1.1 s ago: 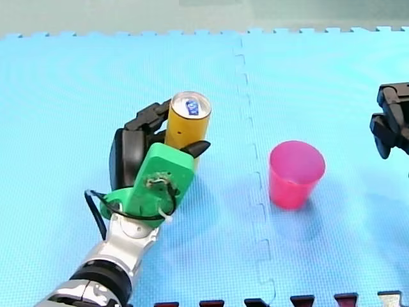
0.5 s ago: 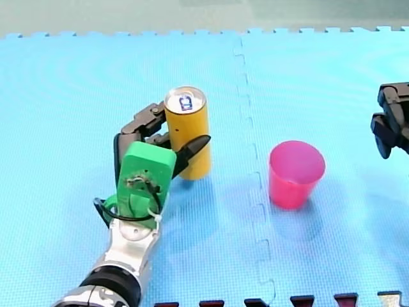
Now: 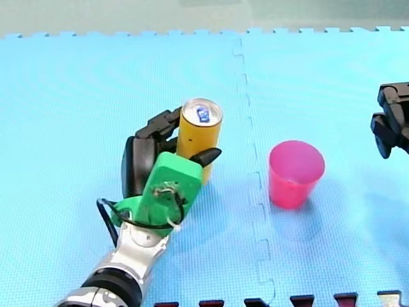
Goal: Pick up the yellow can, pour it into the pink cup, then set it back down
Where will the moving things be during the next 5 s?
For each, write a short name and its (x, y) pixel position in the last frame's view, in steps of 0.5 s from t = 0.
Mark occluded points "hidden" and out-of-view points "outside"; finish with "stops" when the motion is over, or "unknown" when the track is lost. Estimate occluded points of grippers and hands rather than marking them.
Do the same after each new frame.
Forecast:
yellow can: (197, 141) (199, 145) (204, 149) (206, 151) (207, 154) (208, 157) (207, 157) (205, 155) stops
robot's left hand: (207, 141) (207, 140) (216, 146) (219, 150) (221, 151) (220, 155) (219, 156) (219, 154) (218, 149) (216, 150) (214, 150)
robot's right hand: (368, 115) (371, 114) (378, 113) (380, 112) (381, 112) stops

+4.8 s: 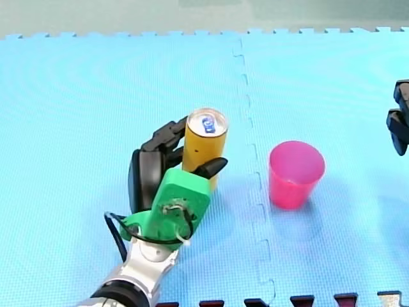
yellow can: (203, 152) (206, 151) (206, 152) (206, 153) (206, 154) (200, 156) (197, 158) stops
robot's left hand: (214, 150) (216, 149) (218, 147) (218, 148) (217, 152) (208, 136) (200, 130) (198, 130) (167, 146) (163, 150) (162, 151)

